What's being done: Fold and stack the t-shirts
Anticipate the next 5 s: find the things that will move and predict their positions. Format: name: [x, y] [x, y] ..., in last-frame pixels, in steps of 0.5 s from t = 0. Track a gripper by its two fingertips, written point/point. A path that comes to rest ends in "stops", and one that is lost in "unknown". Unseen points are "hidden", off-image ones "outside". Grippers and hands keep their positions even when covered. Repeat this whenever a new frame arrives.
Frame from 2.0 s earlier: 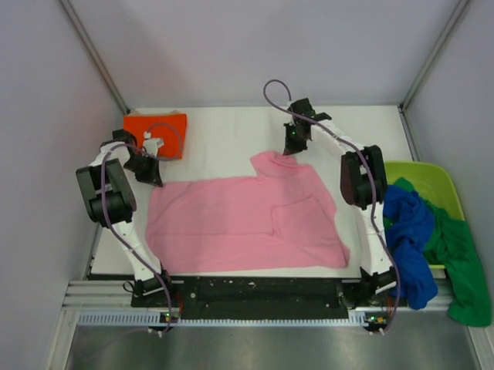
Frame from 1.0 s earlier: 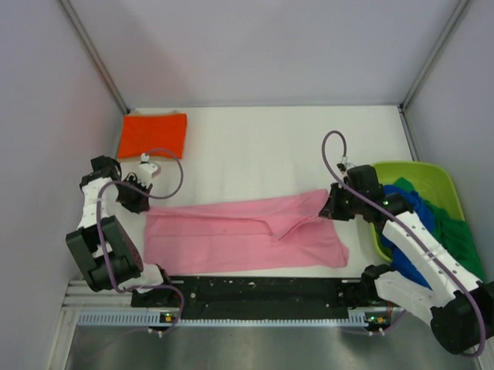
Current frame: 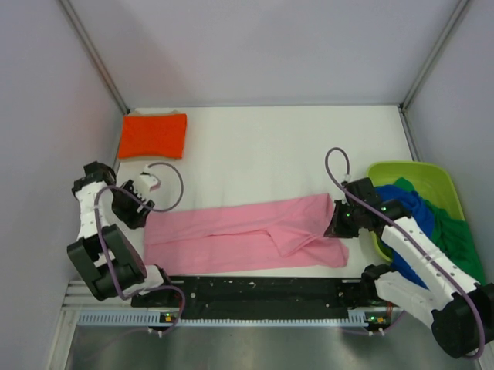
pink t-shirt: [249, 237] [249, 237] [249, 237] [249, 237] [249, 237] [249, 237] [249, 237] [249, 237] [249, 237] [246, 224] [247, 202]
robot's left gripper: [134, 212]/[146, 225] [256, 225]/[250, 246] [285, 247]/[279, 259] [280, 253]/[280, 254] [280, 252]/[279, 253] [283, 254]/[281, 258] [282, 256]/[281, 258] [277, 252]/[277, 252] [275, 249]/[270, 260] [222, 208]/[224, 216] [172, 208]/[177, 214]
robot's right gripper: [326, 234]/[327, 234] [326, 239]/[327, 239] [325, 241]/[326, 242] [325, 241]/[326, 241] [324, 243]/[325, 243] [324, 244]/[325, 244] [324, 244]/[325, 244] [322, 247]/[323, 248] [322, 217]/[328, 219] [319, 206]/[320, 206] [301, 154]/[302, 154]

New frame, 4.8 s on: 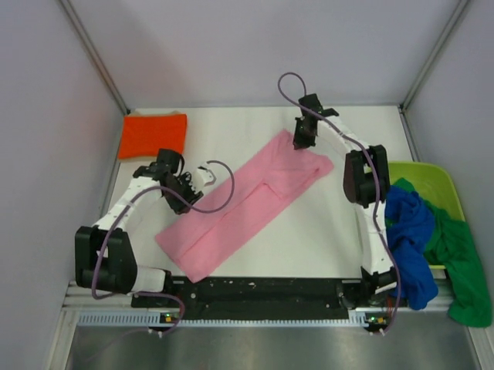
pink t-shirt: [243, 204] [252, 199] [262, 193] [262, 193] [262, 193] [263, 191] [263, 189] [263, 189] [263, 189] [264, 186] [266, 170]
robot's left gripper: [185, 204]/[189, 211] [174, 222]/[178, 228] [223, 243]/[221, 257] [223, 253]/[216, 270] [216, 263]/[214, 269] [217, 250]/[217, 250] [229, 256]/[224, 267] [225, 263]/[219, 275] [220, 261]/[214, 273] [222, 250]/[222, 250] [232, 184]/[232, 184]
robot's right gripper: [295, 149]/[296, 149] [308, 170]/[308, 170] [292, 132]/[303, 135] [281, 221]/[284, 199] [282, 273]/[277, 260] [278, 251]/[278, 251] [275, 247]/[275, 246] [278, 259]/[278, 258] [281, 259]/[281, 258] [283, 252]/[283, 251] [286, 195]/[287, 194]

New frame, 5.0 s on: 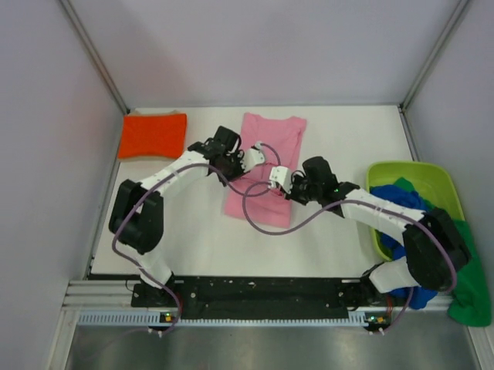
pink t-shirt: [266, 169] [266, 166] [267, 165] [267, 165] [268, 168] [268, 174] [261, 210] [260, 212] [269, 202] [273, 197] [273, 197]
robot's left gripper: [233, 180]/[233, 180] [237, 166]/[237, 166] [233, 150]/[238, 157] [231, 188]/[231, 201] [235, 205]/[234, 208] [227, 212]/[227, 212] [211, 240]/[211, 240] [231, 185]/[231, 185] [243, 171]/[243, 171] [236, 146]/[242, 152] [233, 166]/[244, 173]
robot's right gripper: [287, 192]/[287, 192] [290, 174]/[290, 174] [296, 162]/[305, 152] [286, 214]/[288, 195] [288, 213]/[288, 211] [285, 225]/[285, 224] [286, 251]/[285, 250] [300, 200]/[300, 199] [306, 186]/[306, 186] [313, 169]/[320, 166] [304, 192]/[318, 193]

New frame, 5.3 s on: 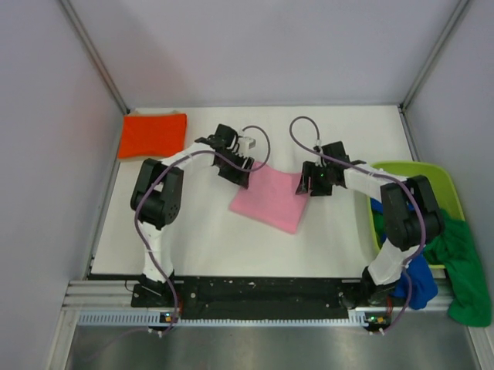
pink t-shirt: [273, 197] [257, 185] [237, 168] [210, 140] [187, 129] [180, 126] [171, 124] [161, 122] [154, 123] [151, 128] [148, 132]
robot's left gripper: [237, 181]/[248, 187] [249, 183]/[249, 183] [210, 162]/[210, 162] [193, 126]/[193, 126] [172, 108]/[172, 108] [166, 109]/[166, 109] [156, 107]/[156, 107] [148, 104]/[148, 104] [126, 103]/[126, 103] [112, 113]/[130, 119] [154, 121]/[168, 130]
robot's right gripper: [297, 192]/[311, 194] [296, 187]/[315, 189] [306, 179]/[330, 179] [308, 185]/[333, 183] [311, 188]/[335, 185] [312, 188]/[337, 186] [313, 189]/[338, 186] stops

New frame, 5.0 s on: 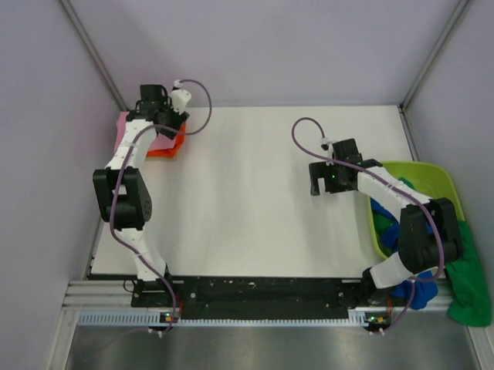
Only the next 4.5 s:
robot's left gripper: [160, 123]/[174, 132] [170, 138]/[180, 145] [169, 140]/[169, 140] [146, 127]/[146, 127] [144, 128]/[144, 128] [163, 142]/[163, 142] [181, 154]/[181, 154] [176, 149]/[191, 165] [186, 186]/[201, 203] [180, 193]/[202, 204]
robot's right gripper: [312, 193]/[337, 189] [312, 193]/[337, 189] [312, 193]/[337, 189] [311, 193]/[336, 189] [311, 193]/[335, 190] [310, 194]/[335, 190] [310, 194]/[335, 190] [310, 193]/[335, 190] [318, 186]/[344, 182] [327, 198]/[354, 197]

